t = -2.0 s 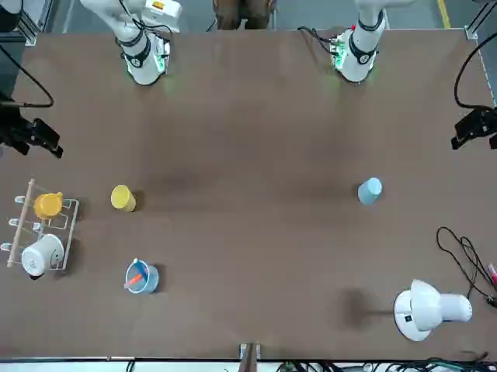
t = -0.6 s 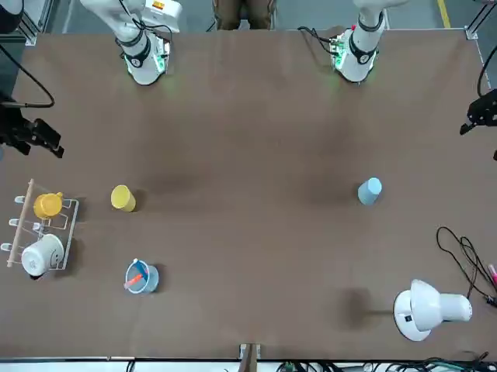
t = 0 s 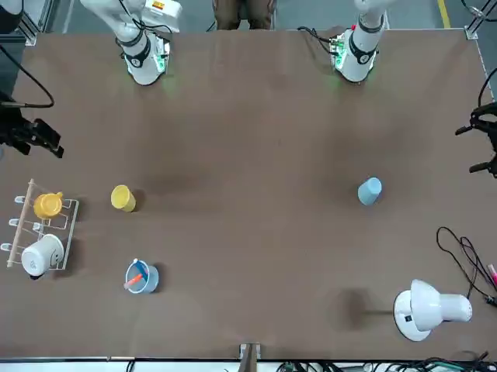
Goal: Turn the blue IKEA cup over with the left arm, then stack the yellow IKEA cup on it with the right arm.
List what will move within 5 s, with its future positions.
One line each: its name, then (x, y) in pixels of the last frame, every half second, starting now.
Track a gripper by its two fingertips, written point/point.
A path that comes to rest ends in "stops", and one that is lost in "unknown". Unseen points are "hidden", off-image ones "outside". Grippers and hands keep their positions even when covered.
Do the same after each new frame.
right gripper: (457, 133)/(471, 170) (440, 141)/(441, 177) (412, 157)/(412, 189) (394, 168)/(394, 198) (385, 175)/(385, 205) (374, 177)/(374, 206) (365, 180)/(366, 206) (360, 182)/(362, 206) (359, 183)/(360, 206) stops

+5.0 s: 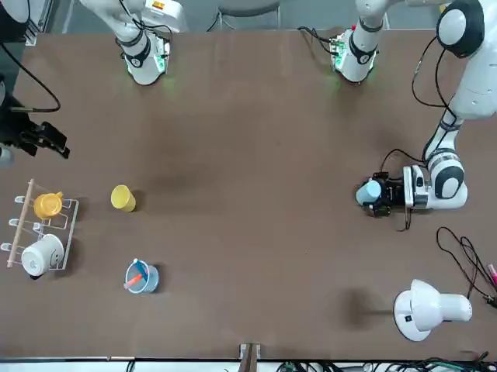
blue IKEA cup: (368, 192) (378, 188) (388, 184) (388, 184) (367, 188) (342, 174) (309, 166) (282, 156) (265, 149) (259, 161) (256, 163)
right gripper: (358, 187)/(360, 203) (369, 184)/(371, 202) (379, 181)/(382, 200) (381, 179)/(384, 201) (364, 183)/(370, 206) (342, 167)/(347, 191) (309, 158)/(311, 181) (284, 147)/(282, 171) (267, 142)/(264, 164) (261, 153)/(258, 174) (259, 156)/(254, 176)

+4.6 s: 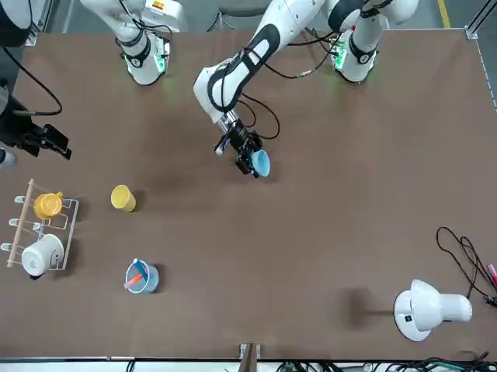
blue IKEA cup: (258, 163) (256, 163) (254, 164) (252, 164) (252, 165) (252, 166) (251, 169) stops
left gripper: (69, 159)/(36, 156) (70, 159)/(37, 156) (71, 160)/(38, 157) (71, 160)/(39, 157) (71, 160)/(39, 157) (71, 160)/(39, 157) (71, 161)/(38, 158) (68, 162)/(36, 158) (78, 179)/(47, 174) (99, 184)/(73, 181) (111, 191)/(86, 188)
right gripper: (260, 156)/(256, 176) (258, 157)/(253, 176) (257, 157)/(251, 176) (256, 158)/(248, 177) (256, 158)/(248, 177) (258, 157)/(247, 177) (260, 156)/(246, 175) (260, 154)/(246, 170) (277, 143)/(276, 165) (391, 164)/(373, 188) (405, 155)/(444, 174)

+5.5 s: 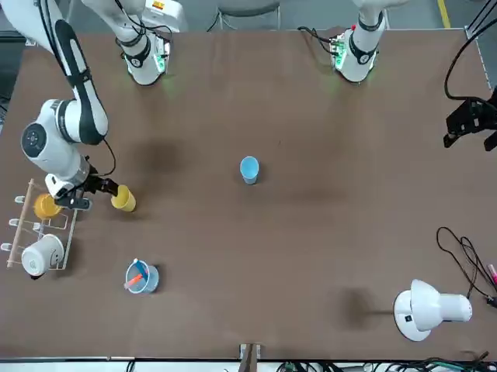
yellow IKEA cup: (123, 198) (123, 198) (123, 198) (123, 198) (123, 199) (122, 201) (123, 202) (132, 203) (154, 202) (179, 194) (202, 186)
left gripper: (118, 195)/(95, 192) (120, 195)/(96, 193) (121, 198)/(99, 196) (122, 202)/(104, 199) (120, 202)/(113, 201) (118, 203)/(115, 202) (118, 203)/(116, 202) (127, 203)/(125, 202) (149, 202)/(147, 201) (174, 195)/(171, 194) (197, 187)/(194, 186)
right gripper: (447, 146)/(488, 150) (451, 157)/(492, 157) (448, 170)/(489, 167) (444, 170)/(484, 168) (437, 172)/(476, 171) (438, 171)/(477, 170) (438, 172)/(478, 170) (438, 172)/(478, 171) (439, 172)/(479, 171) (442, 174)/(482, 172) (444, 175)/(484, 172)

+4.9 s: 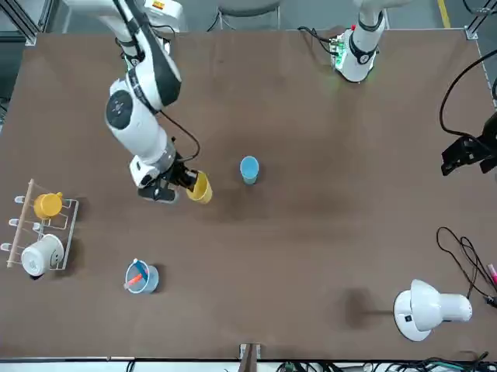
yellow IKEA cup: (199, 188) (213, 180) (228, 172) (242, 164) (245, 160) (252, 150) (251, 151) (250, 153) (249, 157) (247, 163) (248, 167)
left gripper: (193, 189)/(191, 188) (209, 180)/(207, 179) (225, 170)/(223, 170) (241, 160)/(238, 160) (244, 157)/(241, 157) (251, 146)/(248, 146) (250, 148)/(248, 148) (249, 149)/(247, 149) (248, 154)/(246, 154) (246, 160)/(244, 160) (248, 162)/(243, 162)

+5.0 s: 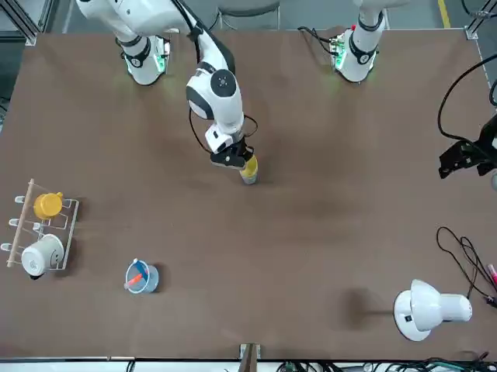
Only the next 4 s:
left gripper: (248, 162)/(243, 162) (253, 164)/(237, 163) (224, 190)/(203, 188) (174, 209)/(149, 207) (129, 208)/(97, 205) (86, 191)/(51, 188) (33, 174)/(0, 170) (33, 168)/(0, 165) (52, 175)/(18, 165)
right gripper: (442, 177)/(481, 174) (442, 177)/(481, 174) (442, 177)/(481, 174) (442, 177)/(481, 174) (442, 177)/(481, 174) (442, 177)/(480, 174) (441, 177)/(480, 174) (433, 173)/(468, 168) (433, 172)/(468, 167)

